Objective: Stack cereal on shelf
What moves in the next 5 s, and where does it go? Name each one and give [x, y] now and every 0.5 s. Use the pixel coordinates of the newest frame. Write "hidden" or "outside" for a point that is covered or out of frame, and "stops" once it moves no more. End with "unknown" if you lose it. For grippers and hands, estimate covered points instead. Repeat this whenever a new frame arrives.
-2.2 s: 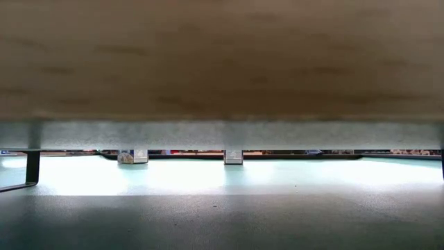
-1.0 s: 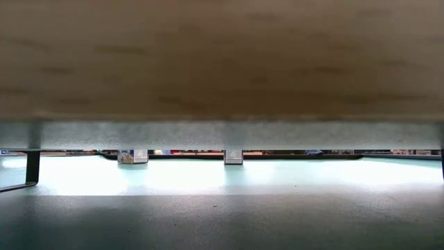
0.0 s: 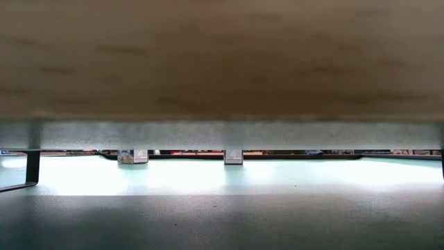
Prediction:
maroon cereal box: hidden hidden hidden hidden hidden [285, 148] [278, 138] [273, 128] hidden hidden hidden

